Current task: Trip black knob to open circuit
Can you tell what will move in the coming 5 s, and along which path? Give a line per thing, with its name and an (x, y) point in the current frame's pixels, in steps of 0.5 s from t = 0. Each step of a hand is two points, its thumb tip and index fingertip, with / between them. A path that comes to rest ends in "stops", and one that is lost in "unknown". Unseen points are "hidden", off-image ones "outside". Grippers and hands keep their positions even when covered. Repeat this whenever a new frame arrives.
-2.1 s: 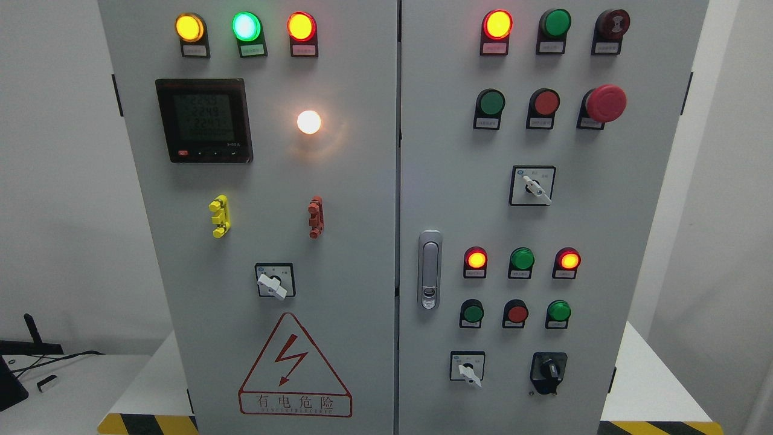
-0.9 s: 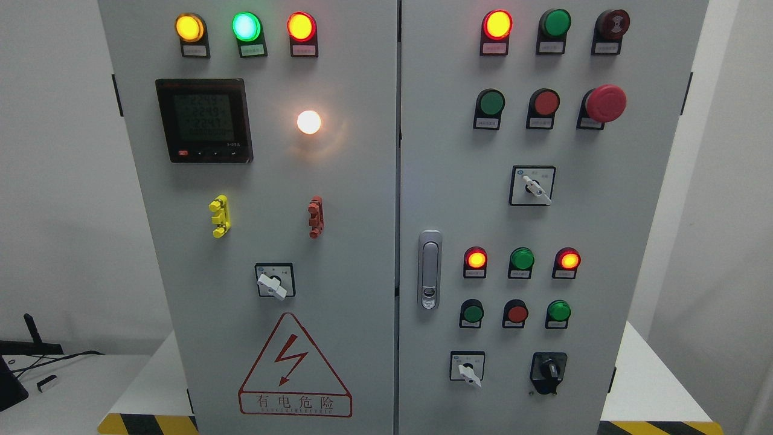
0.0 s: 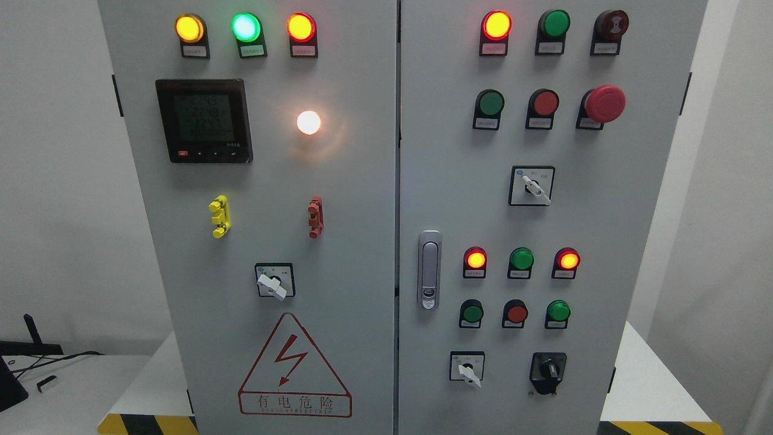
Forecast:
grey robot hand: outside outside outside outside outside outside (574, 434)/(589, 427) (566, 430)/(582, 419) (556, 421)/(572, 407) (549, 420)/(565, 408) (542, 421)/(558, 412)

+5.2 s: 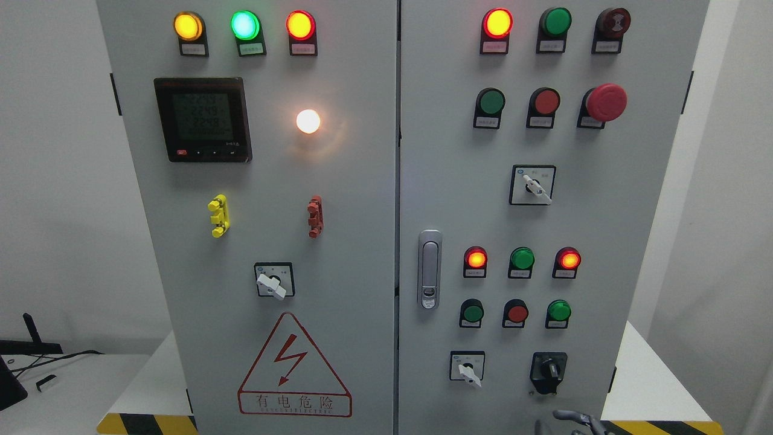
grey robot hand: (539, 422)/(556, 413) (544, 413)/(561, 404) (547, 403)/(562, 394) (548, 395)/(561, 386) (547, 392)/(560, 384) (545, 390)/(559, 383) (547, 390)/(559, 383) (548, 390)/(559, 382) (547, 391)/(559, 383) (542, 392)/(557, 384) (537, 391)/(553, 383)

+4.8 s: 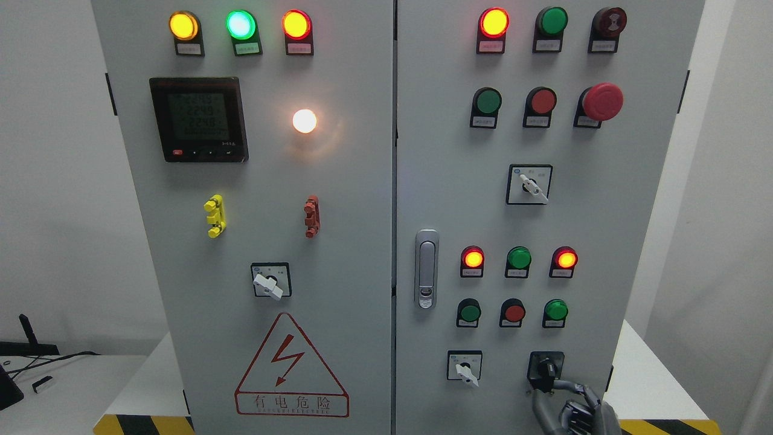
black rotary knob: (547, 370) (544, 369) (539, 368) (535, 367) (531, 366) (528, 366) (530, 366) (534, 367) (538, 368) stops
grey robot hand: (537, 391)/(554, 383) (535, 390)/(551, 382) (525, 392)/(541, 384) (516, 393)/(530, 386) (508, 394)/(523, 387) (505, 394)/(521, 387) (507, 394)/(523, 387) (512, 395)/(528, 388) (519, 397)/(535, 390) (527, 400)/(542, 393) (539, 405)/(551, 398)

